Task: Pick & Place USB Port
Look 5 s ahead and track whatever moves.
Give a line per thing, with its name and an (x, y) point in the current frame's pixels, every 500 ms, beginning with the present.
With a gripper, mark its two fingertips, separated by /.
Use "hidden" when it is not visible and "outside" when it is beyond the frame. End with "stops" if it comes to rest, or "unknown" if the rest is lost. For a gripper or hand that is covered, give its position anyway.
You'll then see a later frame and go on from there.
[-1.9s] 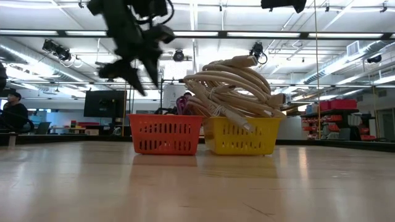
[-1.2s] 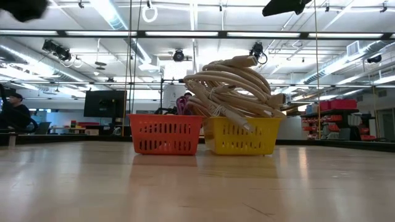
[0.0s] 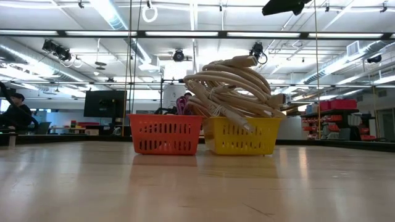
dark blue bundled USB cable: hidden hidden hidden hidden hidden (14, 116) (91, 109) (146, 93) (155, 73) (163, 68) (161, 60)
red plastic basket: (165, 134) (165, 134) (165, 134) (165, 134) (165, 134) (165, 134) (165, 134) (174, 134) stops
robot's left gripper: outside outside outside outside outside outside (77, 129)/(79, 128) (135, 106)/(136, 105) (147, 83)/(148, 82) (157, 80)/(158, 79) (155, 80)/(156, 79)

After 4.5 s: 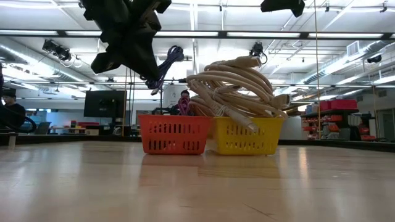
dark blue bundled USB cable: (163, 68) (161, 60) (158, 52) (159, 47) (169, 59) (174, 77) (177, 89) (179, 88) (179, 89) (178, 95) (178, 113)
robot's left gripper: (157, 80)/(158, 79) (155, 80)/(156, 79) (155, 58)/(155, 57) (149, 61)/(149, 60) (157, 72)/(157, 71) (162, 97)/(163, 96) (172, 99)/(173, 98) (171, 100)/(173, 98) (176, 95)/(179, 93) (167, 102)/(170, 100) (161, 107)/(173, 96)

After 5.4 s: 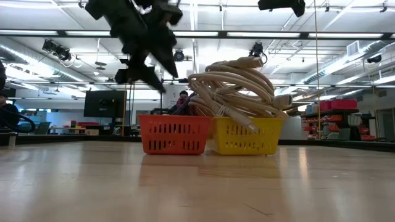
robot's left gripper: (165, 93)/(177, 80) (152, 18)/(157, 3) (110, 10)/outside (82, 34)/(86, 23) (84, 63)/(87, 51) (99, 75)/(101, 62) (106, 84)/(109, 70) (105, 86)/(108, 72) (105, 86)/(107, 73) (102, 79)/(95, 68) (101, 77)/(94, 65)
robot's right gripper: (258, 5)/(259, 8) outside outside (223, 4)/(223, 9) (233, 22)/(233, 26) (261, 46)/(261, 48) (276, 64)/(276, 66) (282, 58)/(282, 59) (287, 103)/(287, 104) (287, 80)/(287, 81) (286, 85)/(286, 85)

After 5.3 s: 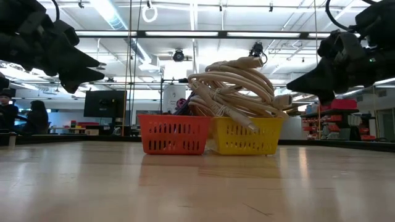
robot's left gripper: (103, 78)/(98, 67) (104, 76)/(99, 63) (104, 74)/(99, 62) (96, 54)/(84, 37) (97, 53)/(85, 36) (102, 57)/(93, 42) stops
robot's right gripper: (287, 87)/(287, 87) (288, 84)/(288, 85) (298, 37)/(298, 38) (320, 4)/(320, 5) outside (322, 5)/(321, 6) (321, 6)/(320, 7) stops

